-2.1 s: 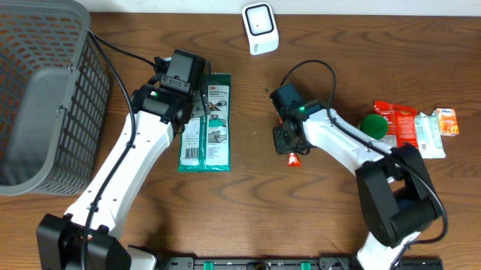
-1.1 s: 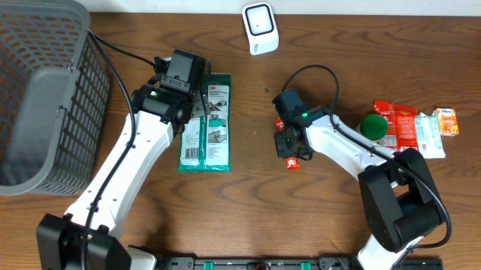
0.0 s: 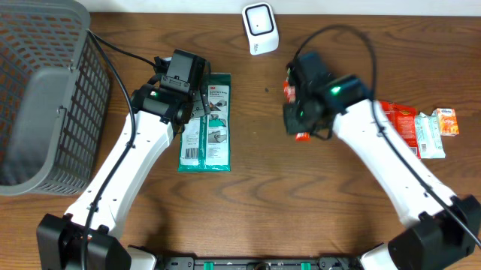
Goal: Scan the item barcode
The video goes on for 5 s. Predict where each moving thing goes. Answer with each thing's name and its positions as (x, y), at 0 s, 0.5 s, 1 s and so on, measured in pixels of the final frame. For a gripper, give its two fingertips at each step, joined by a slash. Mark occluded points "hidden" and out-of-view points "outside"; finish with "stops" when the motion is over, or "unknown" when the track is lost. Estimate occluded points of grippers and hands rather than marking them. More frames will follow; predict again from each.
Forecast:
red stick sachet: (295, 106) (298, 47) (269, 35) (264, 31) (264, 29) (274, 25) (325, 25) (395, 55) (406, 114) (406, 129) (406, 129)
robot's right gripper: (297, 121)/(297, 121) (297, 60)/(297, 60) (268, 46)/(268, 46) (271, 37)/(271, 37) (267, 39)/(267, 39) (266, 48)/(266, 48) (333, 29)/(333, 29) (409, 76)/(409, 76) (409, 123)/(409, 123) (396, 129)/(413, 130) (353, 79)/(384, 88)

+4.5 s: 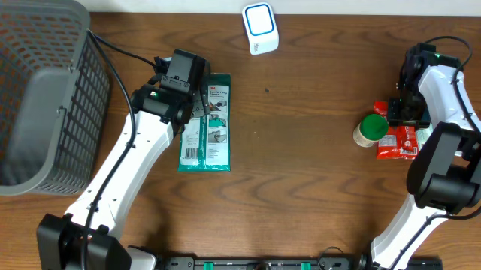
green and white 3M packet: (205, 122) (205, 122) (205, 122) (205, 122) (205, 122) (205, 122) (205, 122) (213, 124) (224, 127) (237, 127) (240, 127)
robot's left gripper: (166, 104)/(199, 97) (166, 104)/(199, 97) (166, 104)/(199, 97) (166, 104)/(199, 98) (178, 114)/(179, 114) (175, 110)/(176, 110) (175, 109)/(176, 108) (180, 115)/(181, 115) (195, 132)/(196, 132) (212, 136)/(213, 136) (214, 136)/(215, 136)
robot's right gripper: (396, 129)/(413, 130) (353, 79)/(384, 88) (282, 102)/(307, 105) (252, 129)/(277, 129) (260, 133)/(286, 131) (258, 130)/(282, 129) (259, 129)/(283, 128) (259, 127)/(281, 126) (256, 135)/(274, 137) (250, 134)/(264, 138) (246, 136)/(255, 137)

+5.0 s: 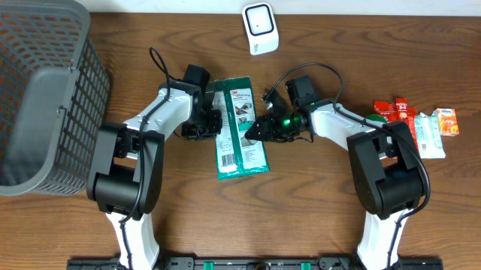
green and white 3M packet: (240, 127) (237, 127) (235, 127) (234, 127) (238, 130) (243, 130) (246, 130) (250, 128) (274, 110) (292, 79) hidden
robot's left gripper: (214, 136)/(215, 136) (216, 134)/(217, 134) (217, 134)/(218, 134) (217, 134)/(218, 134) (212, 133)/(215, 133) (185, 113)/(194, 113) (143, 113)/(171, 107) stops
robot's right gripper: (246, 136)/(255, 137) (242, 139)/(250, 139) (240, 138)/(247, 138) (240, 140)/(242, 140) (246, 142)/(246, 142) (253, 141)/(253, 141) (254, 142)/(254, 142) (256, 141)/(256, 141) (278, 139)/(278, 139) (297, 101)/(297, 101) (280, 59)/(280, 59)

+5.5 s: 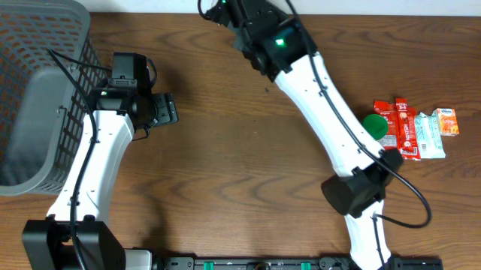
green and white 3M packet: hidden hidden (242, 11) (235, 12) (226, 15) (228, 14) hidden (302, 51) (317, 58) (378, 82) (407, 98)
robot's right gripper: (259, 19)/(259, 19) (242, 4)/(242, 4) (248, 8)/(248, 8) (240, 27)/(240, 27) (240, 28)/(240, 28) (244, 26)/(244, 26) (243, 17)/(243, 17) (310, 60)/(310, 60) (326, 74)/(326, 74) (392, 79)/(392, 79) (417, 113)/(417, 113)

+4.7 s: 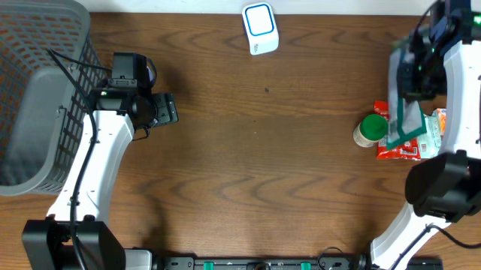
green and white 3M packet: (407, 94) (407, 100) (408, 107) (408, 111) stops
robot's right gripper: (409, 99)/(409, 99) (415, 112)/(422, 113) (400, 110)/(432, 115) (369, 92)/(400, 102) (367, 90)/(397, 101) (367, 90)/(397, 101) (390, 72)/(428, 80) (376, 101)/(427, 88) (396, 191)/(461, 175) (380, 179)/(441, 169) (362, 148)/(415, 140)

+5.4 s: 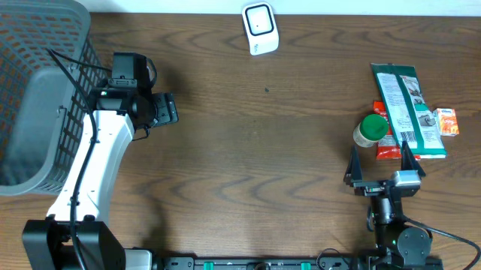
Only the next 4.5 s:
robot's left gripper: (141, 114)/(172, 108) (141, 114)/(172, 108) (141, 114)/(172, 108) (138, 110)/(170, 104) (92, 124)/(139, 120) (76, 213)/(127, 210) (75, 180)/(125, 178) (92, 152)/(138, 156) (115, 148)/(152, 148) (125, 155)/(159, 155)
robot's right gripper: (356, 146)/(401, 143) (348, 154)/(389, 152) stops

